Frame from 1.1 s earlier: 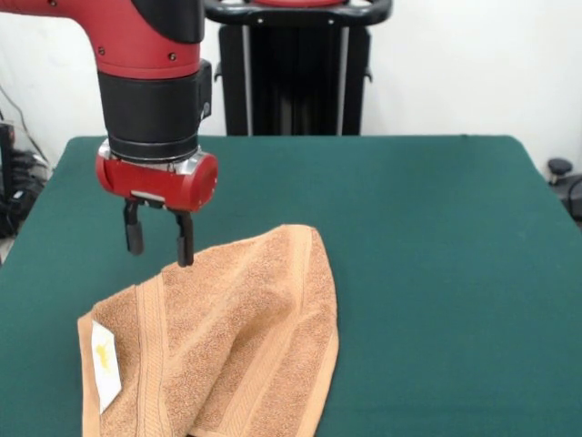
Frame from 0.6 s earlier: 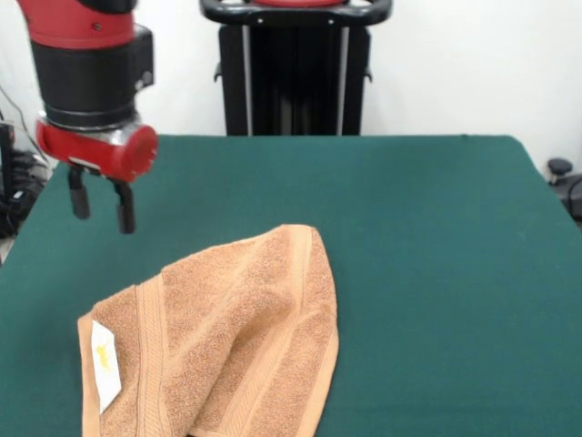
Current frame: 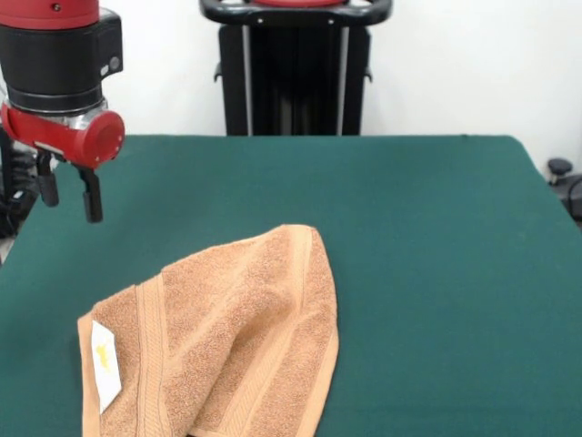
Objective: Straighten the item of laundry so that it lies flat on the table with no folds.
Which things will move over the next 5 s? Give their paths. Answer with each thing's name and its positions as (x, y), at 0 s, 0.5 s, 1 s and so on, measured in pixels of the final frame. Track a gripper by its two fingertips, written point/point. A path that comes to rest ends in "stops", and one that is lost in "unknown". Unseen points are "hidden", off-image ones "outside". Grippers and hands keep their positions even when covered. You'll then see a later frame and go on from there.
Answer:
peach towel: (216, 348) (216, 348) (216, 348) (217, 349) (218, 352) (220, 358) (222, 362) (222, 365) stops
gripper: (91, 217)/(61, 204) (101, 229)/(70, 216) (133, 267)/(102, 256) (154, 290)/(125, 280) (151, 299)/(121, 289) (145, 322)/(114, 311) (141, 335)/(108, 323) (138, 343)/(105, 330) (135, 346)/(103, 334) stops

